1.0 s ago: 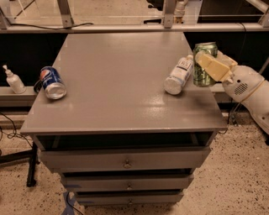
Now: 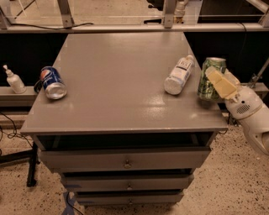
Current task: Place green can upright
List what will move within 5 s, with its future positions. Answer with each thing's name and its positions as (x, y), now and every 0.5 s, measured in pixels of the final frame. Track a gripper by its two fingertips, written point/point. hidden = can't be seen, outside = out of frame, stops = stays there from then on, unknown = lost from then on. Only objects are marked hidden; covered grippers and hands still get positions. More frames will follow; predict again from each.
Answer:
green soda can: (212, 79) (216, 82) (221, 84) (223, 85) (218, 83) (214, 84) (213, 90) (214, 94) (215, 97) (217, 98) (217, 100)
robot gripper: (208, 71)/(219, 66) (215, 76)/(223, 69) (221, 80)/(228, 73) (224, 83)/(230, 75) (221, 83)/(227, 75) (217, 86)/(223, 77) (216, 92)/(222, 83) (217, 97)/(223, 87) (218, 99)/(224, 89) (220, 100)/(226, 90) (224, 108)/(220, 83)

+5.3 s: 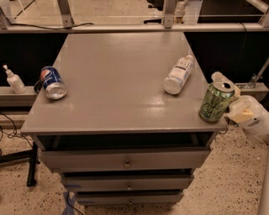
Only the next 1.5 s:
robot gripper: (228, 115)/(215, 76) (240, 116)/(222, 70) (257, 100)/(237, 57) (267, 87)/(248, 46)

